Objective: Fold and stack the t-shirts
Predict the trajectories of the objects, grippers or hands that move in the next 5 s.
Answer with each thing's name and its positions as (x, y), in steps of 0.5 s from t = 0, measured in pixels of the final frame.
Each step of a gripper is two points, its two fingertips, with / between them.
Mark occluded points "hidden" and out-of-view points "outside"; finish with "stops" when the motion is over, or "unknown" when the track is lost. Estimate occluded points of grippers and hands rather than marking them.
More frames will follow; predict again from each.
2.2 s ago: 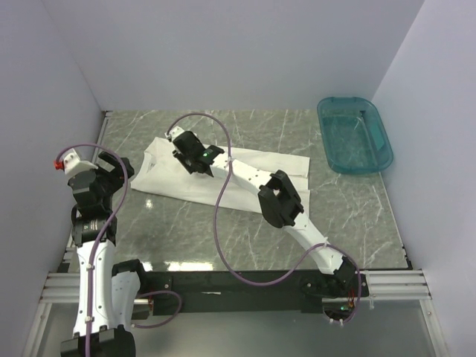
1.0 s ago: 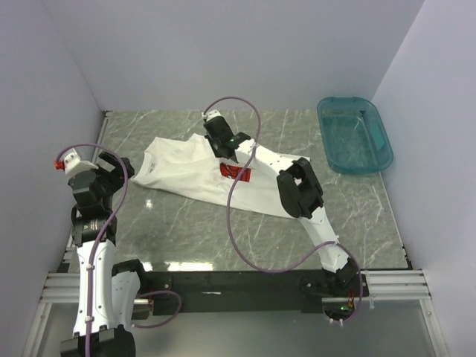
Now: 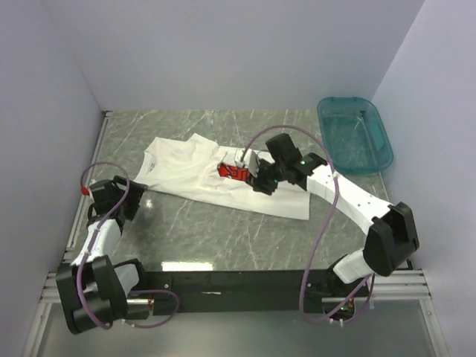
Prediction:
white t-shirt with red print: (222, 176) (222, 176) (222, 176) (221, 176) (221, 177) (222, 180) (221, 185) (219, 187) (219, 187) (219, 187) (225, 191)
robot's left gripper: (138, 204)/(145, 186) (137, 192)/(140, 183) (136, 179)/(136, 179) (133, 180)/(133, 180) (133, 180)/(133, 180) (132, 178)/(132, 178) (132, 165)/(132, 165) (108, 159)/(119, 144) (121, 136)/(136, 124) (132, 140)/(145, 130) (136, 148)/(148, 137)
robot's right gripper: (254, 190)/(256, 180) (275, 204)/(276, 195) (290, 216)/(289, 206) (291, 220)/(289, 213) (291, 216)/(291, 216) (293, 226)/(293, 226) (280, 237)/(280, 237) (268, 229)/(268, 209) (274, 168)/(284, 159) (290, 184)/(300, 179) (293, 193)/(297, 190)

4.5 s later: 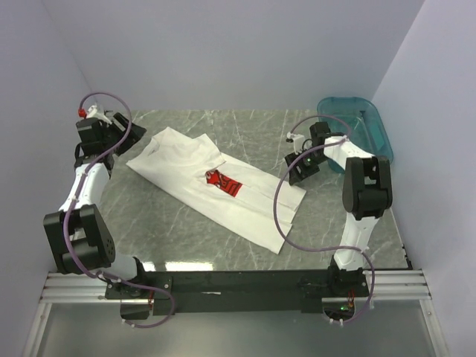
white t-shirt with red print: (219, 187) (225, 191) (230, 195) (233, 196) (233, 196) (233, 196) (233, 196) (233, 194) (251, 191) (260, 190) (262, 190)
robot's left gripper: (132, 140)/(145, 130) (136, 148)/(148, 137) (145, 148)/(157, 138) (192, 147)/(204, 139) (151, 142)/(173, 132) (144, 173)/(167, 164) (142, 180)/(165, 171) (143, 181)/(166, 172) (159, 179)/(179, 170) (192, 189)/(206, 179) (207, 155)/(214, 150)
robot's right gripper: (290, 184)/(300, 179) (293, 193)/(297, 190) (301, 205)/(301, 205) (303, 209)/(314, 202) (254, 158)/(265, 156) (235, 150)/(247, 153) (230, 158)/(239, 162) (235, 161)/(235, 161) (260, 156)/(260, 156) (277, 154)/(282, 156) (282, 147)/(291, 144)

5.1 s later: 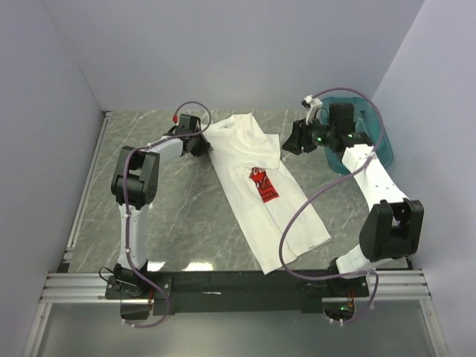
white t-shirt with red print: (262, 190) (248, 182) (245, 181) stops
robot's left gripper: (208, 151)/(212, 149) (196, 144)/(196, 143) (177, 145)/(189, 140) (169, 159)/(182, 156) (161, 167)/(175, 165) stops
robot's right gripper: (282, 147)/(291, 143) (280, 153)/(288, 149) (269, 136)/(277, 137) (261, 140)/(267, 144) (256, 139)/(260, 143) (258, 141)/(258, 141) (260, 138)/(260, 138) (251, 136)/(251, 136) (234, 145)/(234, 145) (239, 146)/(243, 143) (249, 142)/(255, 138)

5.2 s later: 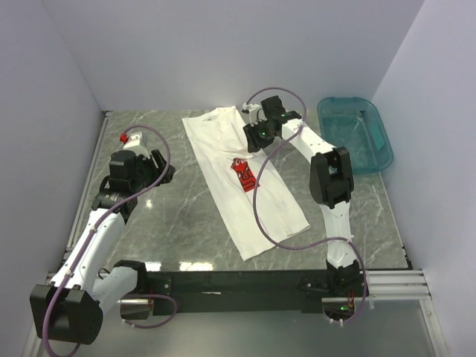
robot's left gripper: (160, 171)/(174, 168) (160, 171)/(174, 168) (160, 171)/(174, 168) (160, 170)/(174, 168) (160, 170)/(174, 168) (160, 170)/(174, 168) (160, 170)/(174, 168) (162, 170)/(176, 168) (163, 171)/(177, 169) (171, 171)/(184, 170) (215, 180)/(226, 195)
robot's right gripper: (249, 151)/(255, 148) (252, 156)/(254, 154) (255, 161)/(255, 161) (259, 160)/(262, 159) (246, 144)/(246, 144) (247, 153)/(247, 153) (252, 158)/(252, 158) (255, 150)/(255, 150) (257, 156)/(257, 156) (258, 162)/(258, 162) (272, 141)/(273, 140)

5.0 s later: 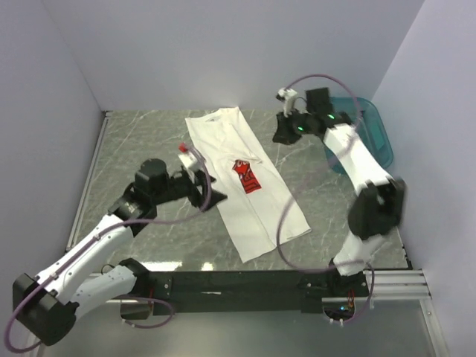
robot's left gripper: (215, 180)/(226, 195) (248, 236)/(254, 251) (252, 248)/(258, 259) (258, 251)/(261, 255) (258, 254)/(258, 254) (250, 257)/(250, 257) (245, 252)/(252, 264) (252, 260)/(253, 262) (250, 255)/(250, 255) (249, 261)/(249, 261) (249, 263)/(249, 263)
robot's right gripper: (272, 141)/(273, 140) (304, 195)/(306, 174) (307, 211)/(307, 190) (306, 222)/(307, 199) (307, 236)/(302, 214) (300, 239)/(294, 225) (300, 236)/(294, 223) (300, 237)/(294, 223) (300, 237)/(295, 225) (302, 256)/(295, 243) (299, 248)/(293, 236)

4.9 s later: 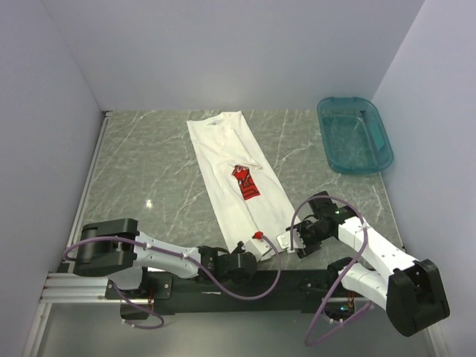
robot's left gripper: (249, 263)/(249, 263) (248, 263)/(248, 263) (250, 261)/(250, 261) (242, 235)/(242, 235) (244, 244)/(244, 244) (249, 260)/(253, 265) (253, 258)/(260, 268) (256, 262)/(258, 265) (256, 261)/(259, 267) (261, 262)/(261, 262) (249, 257)/(249, 257)
robot's right gripper: (299, 250)/(293, 237) (296, 242)/(293, 236) (294, 240)/(294, 240) (281, 218)/(281, 218) (282, 219)/(282, 219) (285, 229)/(285, 229) (286, 232)/(286, 232) (286, 232)/(286, 232) (286, 232)/(286, 232) (286, 232)/(286, 232) (283, 229)/(283, 229)

